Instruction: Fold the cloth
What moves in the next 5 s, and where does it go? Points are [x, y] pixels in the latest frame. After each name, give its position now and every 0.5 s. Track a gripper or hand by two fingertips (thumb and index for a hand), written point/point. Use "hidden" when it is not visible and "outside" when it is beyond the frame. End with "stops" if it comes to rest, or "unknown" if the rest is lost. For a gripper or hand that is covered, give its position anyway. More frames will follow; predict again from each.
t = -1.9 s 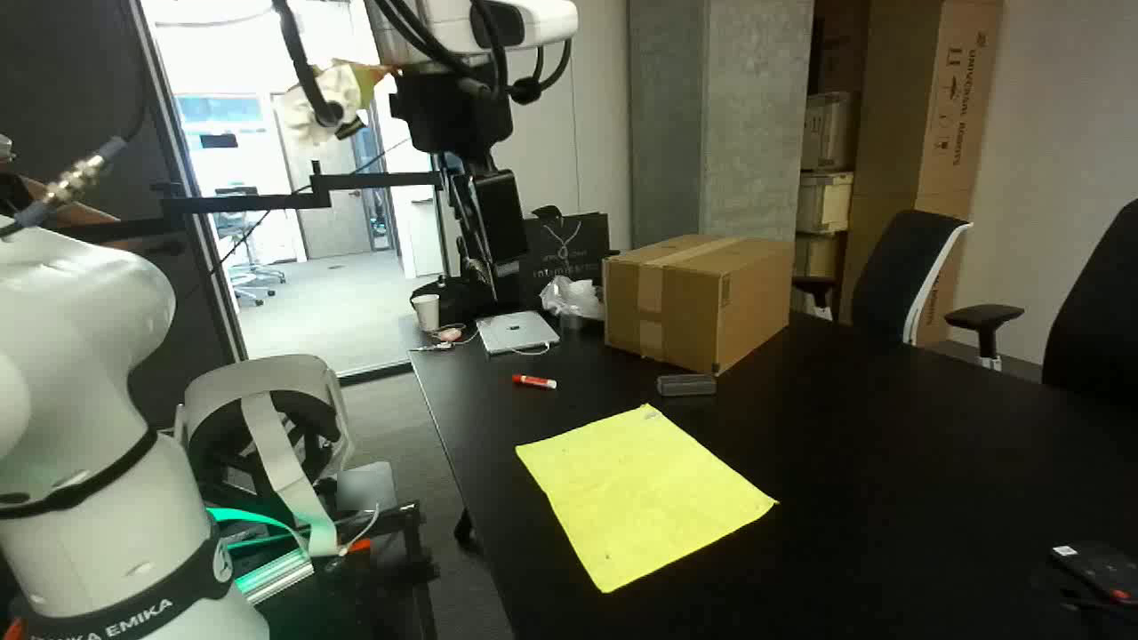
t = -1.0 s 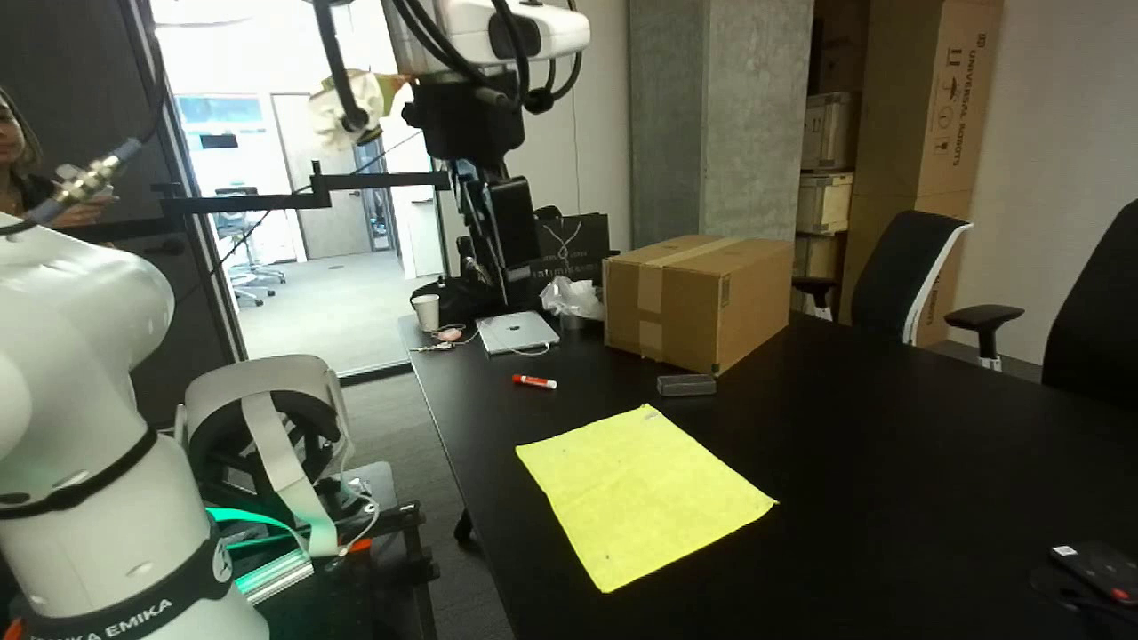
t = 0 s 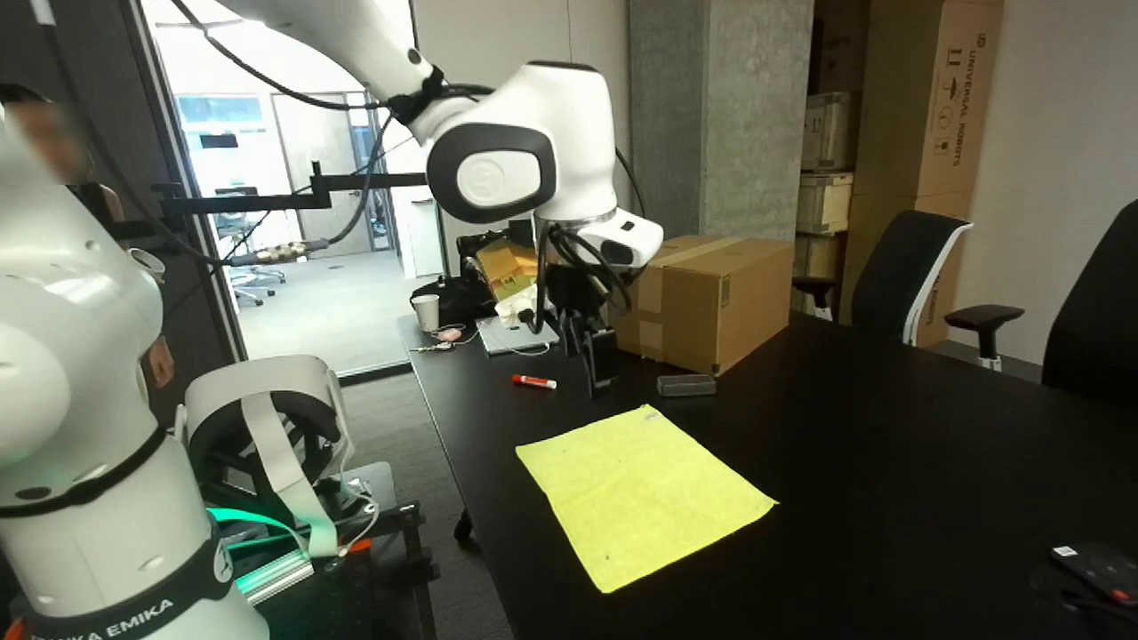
gripper: [601, 395]/[576, 357] [599, 455]/[581, 413] [588, 494]/[571, 447] [579, 529]/[562, 477] [579, 572]/[563, 517] [602, 595]/[584, 539] [626, 603]/[606, 546] [629, 603]/[610, 546] [626, 598]/[610, 556] [614, 564]/[610, 556] [615, 548]/[613, 545]

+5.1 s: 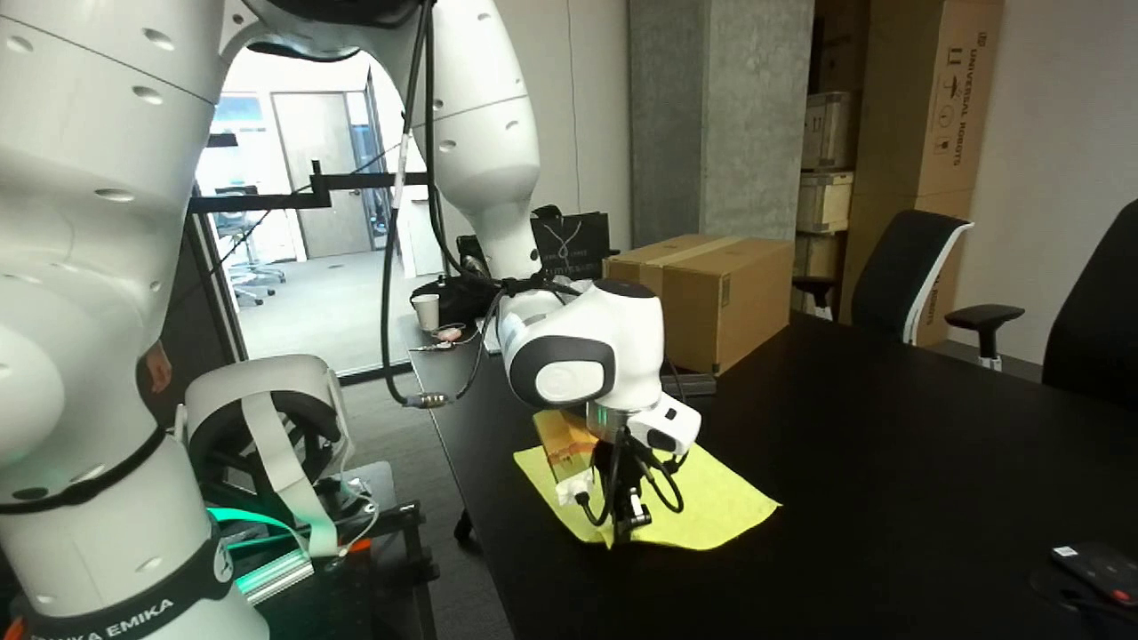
yellow cloth: [644, 484] [650, 479] [662, 471] [679, 468] [696, 452] [702, 443] [696, 448] stops
human hand on the right: outside [187, 318]/[203, 325] [225, 321]/[243, 328] [247, 314]/[264, 319] [266, 308]/[283, 311] [275, 307]/[291, 311] [239, 300]/[255, 303] [203, 292]/[219, 296] outside outside [162, 290]/[173, 299]
gripper: [621, 541]/[620, 539] [659, 507]/[658, 505] [697, 458]/[696, 456] [729, 453]/[728, 451] [743, 411]/[742, 409] [729, 391]/[728, 389] [721, 398]/[713, 388] [734, 401]/[711, 379] [683, 423]/[658, 398] [612, 435]/[590, 410] [578, 453]/[558, 426]

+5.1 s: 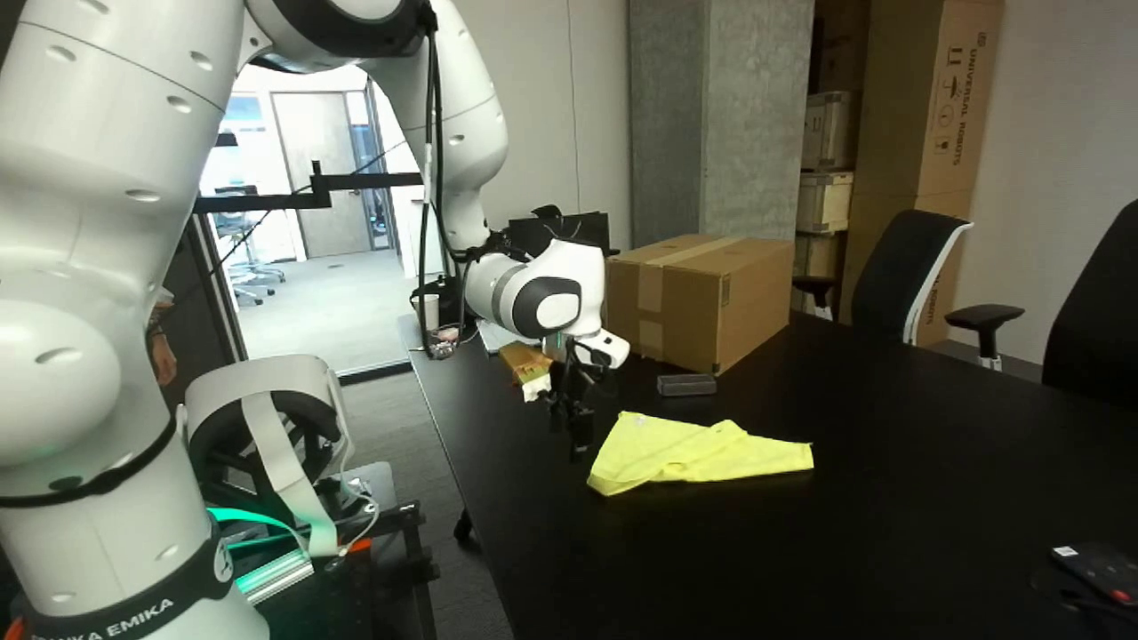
yellow cloth: [690, 453] [690, 453] [690, 453] [690, 453] [690, 452] [685, 446] [675, 435] stops
human hand on the right: [162, 290]/[173, 299] [164, 290]/[177, 300] [167, 291]/[180, 302] [172, 291]/[185, 301] [181, 278]/[196, 286] [202, 269]/[220, 274] [231, 278]/[249, 283] [251, 266]/[266, 270] [259, 274]/[273, 278] [264, 282]/[279, 284] outside
gripper: [577, 460]/[557, 432] [594, 480]/[575, 450] [592, 485]/[579, 463] [593, 474]/[591, 471] [598, 468]/[597, 467] [600, 412]/[600, 412] [589, 365]/[588, 364] [592, 377]/[591, 376] [618, 341]/[617, 341] [632, 356]/[632, 356] [659, 364]/[645, 363]

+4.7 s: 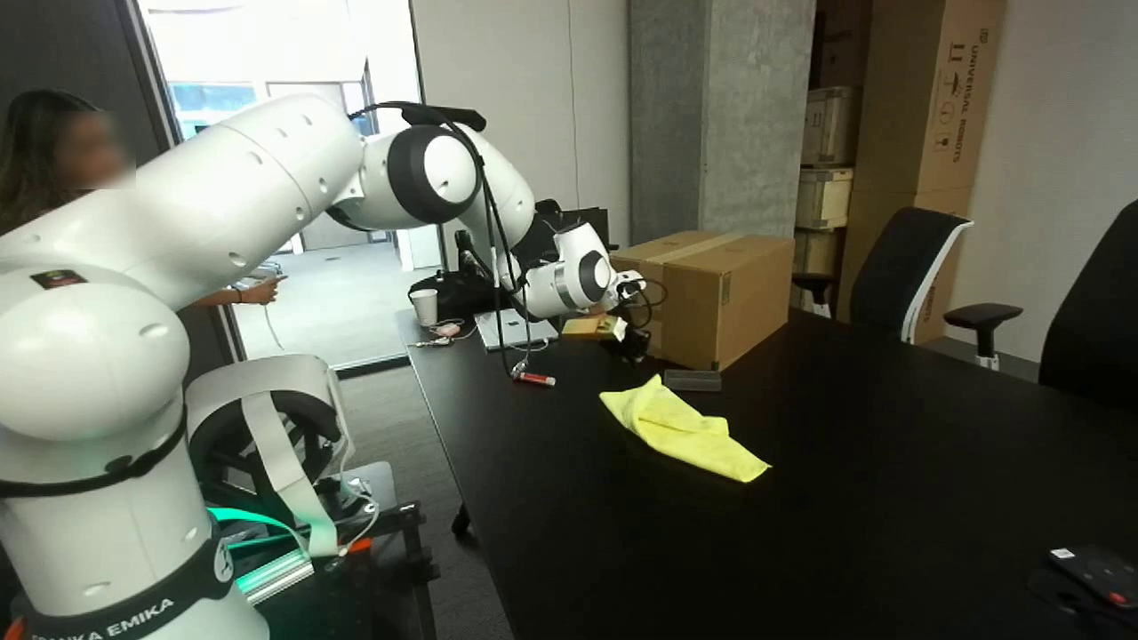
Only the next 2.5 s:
gripper: [642, 368]/[637, 368] [681, 361]/[657, 358] [723, 379]/[690, 371] [705, 381]/[678, 365] [665, 363]/[646, 343] [603, 332]/[593, 309]

